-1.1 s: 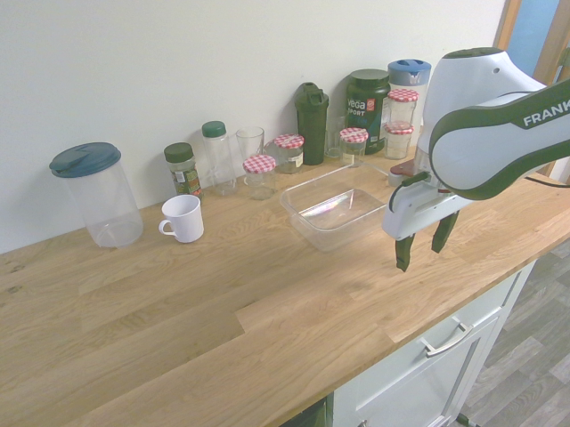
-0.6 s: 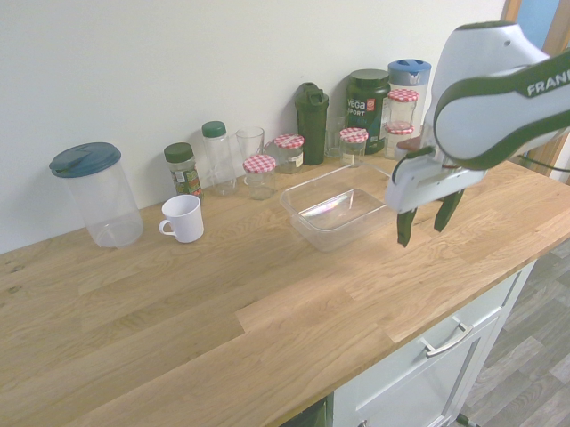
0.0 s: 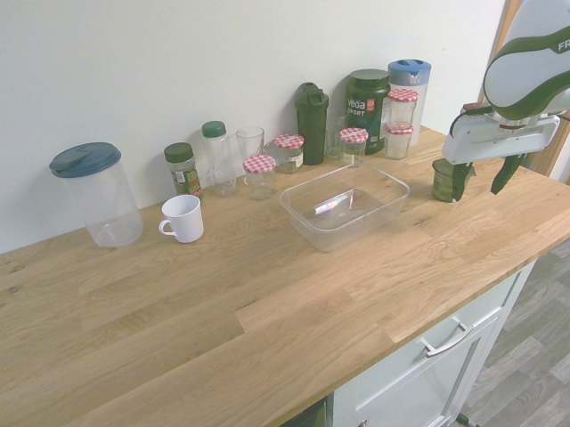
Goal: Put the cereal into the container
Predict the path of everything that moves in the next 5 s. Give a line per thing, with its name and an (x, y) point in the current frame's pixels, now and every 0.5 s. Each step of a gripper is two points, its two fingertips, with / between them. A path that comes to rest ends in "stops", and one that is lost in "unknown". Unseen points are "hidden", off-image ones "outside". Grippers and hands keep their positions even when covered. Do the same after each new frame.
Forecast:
small green cereal cup: (452, 181) (452, 181) (452, 181) (452, 181) (449, 179) (444, 173) (417, 127) (354, 153) (334, 178) (332, 192) (331, 193)
robot gripper: (457, 200)/(494, 194) (447, 197)/(483, 195) (438, 194)/(472, 196) (434, 192)/(468, 193) (430, 189)/(463, 191) (425, 183)/(457, 186) (397, 140)/(431, 140) (336, 168)/(371, 163) (318, 194)/(350, 187) (318, 208)/(349, 202) (316, 210)/(348, 203)

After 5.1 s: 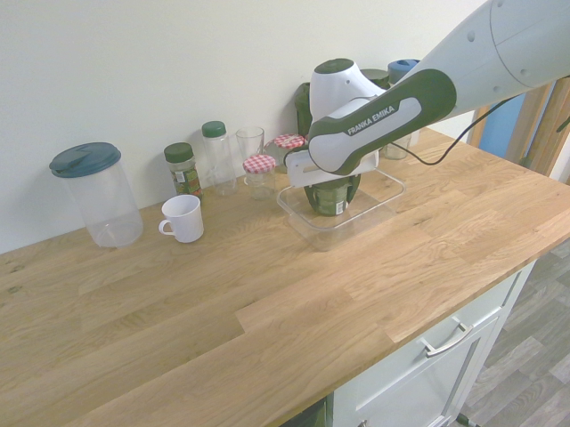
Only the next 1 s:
robot gripper: (316, 210)/(347, 203) (323, 207)/(357, 199) (362, 192)/(399, 180)

